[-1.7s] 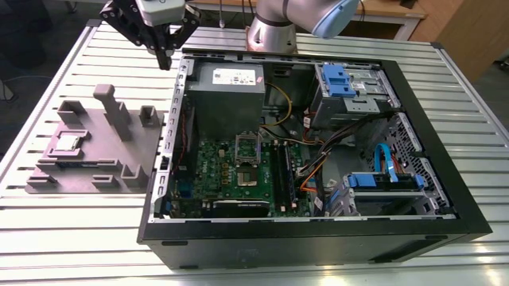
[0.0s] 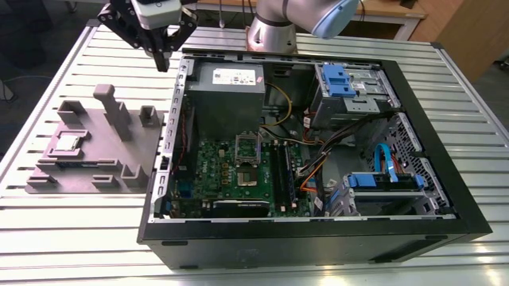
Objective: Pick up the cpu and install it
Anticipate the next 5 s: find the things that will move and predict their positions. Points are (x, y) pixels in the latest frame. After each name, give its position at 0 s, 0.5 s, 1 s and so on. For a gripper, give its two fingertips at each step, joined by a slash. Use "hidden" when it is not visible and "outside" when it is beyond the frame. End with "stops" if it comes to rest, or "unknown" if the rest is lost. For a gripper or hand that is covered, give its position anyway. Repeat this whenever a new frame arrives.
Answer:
gripper: (166, 71)/(166, 71) (165, 73)/(164, 73) (163, 73)/(163, 73) (163, 73)/(163, 73) (162, 73)/(162, 73) (161, 73)/(161, 73) (161, 73)/(160, 73) (160, 73)/(160, 73) (159, 73)/(159, 73) (155, 73)/(155, 73) (151, 73)/(151, 73)

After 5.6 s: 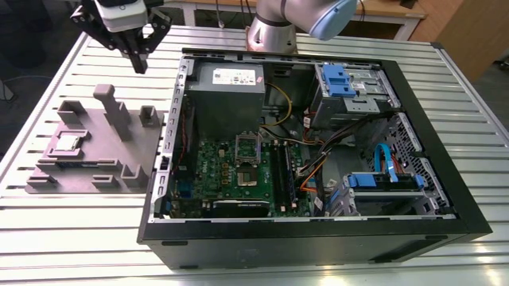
gripper: (144, 74)/(143, 74) (142, 74)/(142, 74) (142, 74)/(142, 74) (139, 74)/(138, 74) (136, 74)/(136, 74) (132, 74)/(131, 74) (129, 74)/(129, 74) (127, 74)/(127, 74) stops

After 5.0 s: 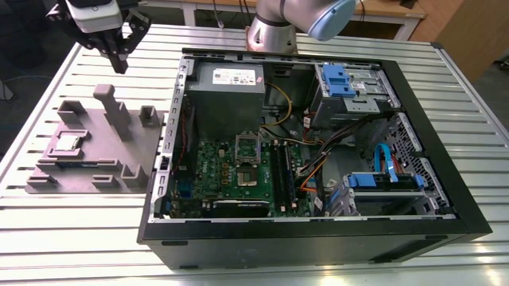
gripper: (124, 74)/(123, 74) (122, 74)/(122, 74) (119, 74)/(119, 74) (113, 74)/(113, 74) (109, 74)/(109, 74) (108, 74)/(108, 74) (106, 74)/(106, 74) (105, 74)/(105, 74) (103, 74)/(103, 74) stops

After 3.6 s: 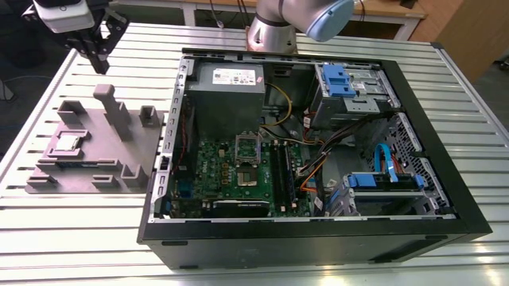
gripper: (105, 74)/(104, 74) (103, 74)/(102, 74) (100, 74)/(100, 74) (99, 74)/(99, 74) (97, 74)/(96, 74) (95, 74)/(95, 74) (93, 74)/(93, 74) (90, 74)/(90, 74) (85, 74)/(85, 74) stops

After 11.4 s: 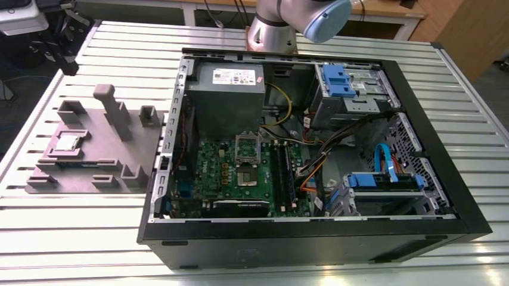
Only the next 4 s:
gripper: (74, 77)/(74, 77) (73, 77)/(73, 77) (73, 77)/(73, 77) (72, 77)/(72, 77) (68, 78)/(68, 78) (59, 78)/(59, 78) stops

